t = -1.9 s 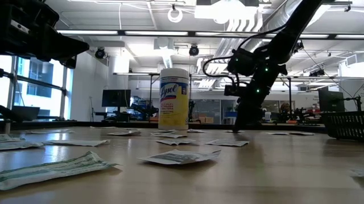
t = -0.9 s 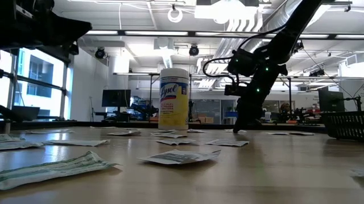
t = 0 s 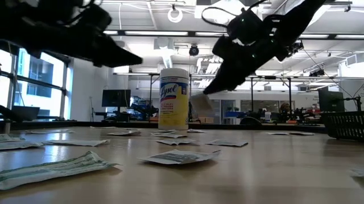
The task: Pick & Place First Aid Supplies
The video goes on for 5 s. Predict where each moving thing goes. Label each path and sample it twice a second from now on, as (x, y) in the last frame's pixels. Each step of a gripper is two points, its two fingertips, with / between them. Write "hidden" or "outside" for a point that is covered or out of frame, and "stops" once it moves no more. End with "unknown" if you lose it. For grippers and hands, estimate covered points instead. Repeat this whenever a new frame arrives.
small white wipe packet: (201, 103) (191, 88) (189, 83) (176, 85) (112, 53) hidden hidden hidden hidden hidden hidden
robot's left gripper: (144, 61)/(143, 61) (175, 72)/(175, 75) (190, 79)/(191, 83) (186, 87)/(186, 87) (120, 58)/(120, 58) outside outside outside (15, 92)/(6, 94) outside outside
robot's right gripper: (202, 92)/(202, 92) (196, 74)/(196, 74) (194, 69)/(194, 69) (193, 74)/(193, 75) (193, 77)/(193, 79) (193, 75)/(192, 76) (193, 74)/(192, 75) (193, 76)/(193, 77) (192, 71)/(191, 73) stops

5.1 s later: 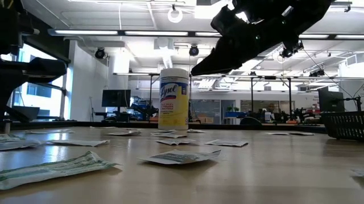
white printed square packet: (13, 146) (52, 142) (52, 142) (45, 142) (41, 145) (41, 145) (41, 144) (49, 139) (55, 129) (39, 105) hidden
long white bandage packet: (76, 143) (86, 142) (86, 142) (87, 142) (87, 142) (87, 142) (87, 142) (89, 142) (89, 143) (78, 144) (78, 144)
robot's left gripper: outside (24, 140)/(5, 146) (51, 136)/(37, 141) (46, 140)/(31, 144) (40, 128)/(21, 131) (30, 150)/(11, 155) (34, 150)/(32, 150) (51, 135)/(51, 135) (48, 125)/(48, 125) (28, 84)/(28, 84) outside

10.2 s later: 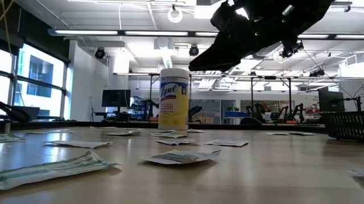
white printed square packet: (180, 157) (180, 157) (180, 157) (180, 157) (180, 157) (180, 157) (180, 157) (180, 157) (180, 157) (181, 156) (187, 154)
robot's left gripper: outside outside (44, 62)/(30, 62) (125, 86)/(117, 87) (146, 106)/(134, 108) (175, 120)/(155, 116) (189, 111)/(168, 107) (202, 139)/(179, 140) (208, 155)/(189, 167) (200, 157)/(188, 172) (195, 162)/(194, 164)
robot's right gripper: (190, 64)/(189, 67) (190, 64)/(189, 67) (191, 61)/(189, 64) (192, 58)/(191, 62) (194, 59)/(193, 63) (200, 63)/(198, 66) (220, 46)/(213, 52) (218, 37)/(212, 43) (216, 30)/(210, 37) (224, 20)/(216, 30) (230, 13)/(222, 25)

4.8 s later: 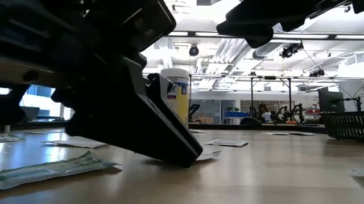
white printed square packet: (182, 156) (198, 149) (159, 124) (5, 44) hidden hidden hidden hidden hidden hidden hidden
small white packet with dark label: hidden hidden hidden (175, 142) (175, 142) (175, 142) (175, 142) (173, 142) (172, 142) (171, 142) (168, 140)
robot's left gripper: (197, 159)/(193, 165) (197, 151)/(197, 151) (161, 90)/(161, 90) outside outside outside outside (59, 82)/(51, 85) (85, 107)/(82, 110) (133, 73)/(134, 72) (152, 94)/(153, 93)
robot's right gripper: (227, 16)/(219, 27) (233, 10)/(225, 23) outside/(240, 10) outside outside outside outside/(222, 6) (185, 95)/(182, 95) (172, 143)/(170, 139) (172, 148)/(171, 143) (171, 149)/(170, 145)

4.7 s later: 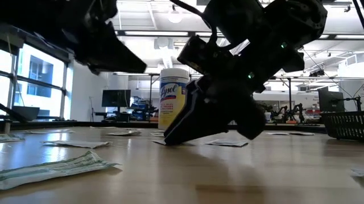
small white packet with dark label: (171, 142) (166, 139) (170, 138) (175, 118) (167, 86) (160, 81) (143, 77) hidden hidden hidden hidden
robot's left gripper: (146, 71)/(146, 69) (153, 94)/(154, 93) (155, 90)/(155, 90) (149, 98)/(147, 100) (157, 86)/(150, 93) (156, 86)/(155, 87) (153, 85)/(152, 85) (15, 44)/(14, 44) outside outside outside
robot's right gripper: (170, 145)/(169, 139) (171, 160)/(171, 157) (163, 154)/(164, 154) (171, 110)/(171, 110) (157, 75)/(157, 75) (154, 70)/(154, 71) (155, 56)/(155, 60) (160, 48)/(163, 53) (160, 58)/(163, 62) (161, 64)/(164, 67) (165, 70)/(166, 71)

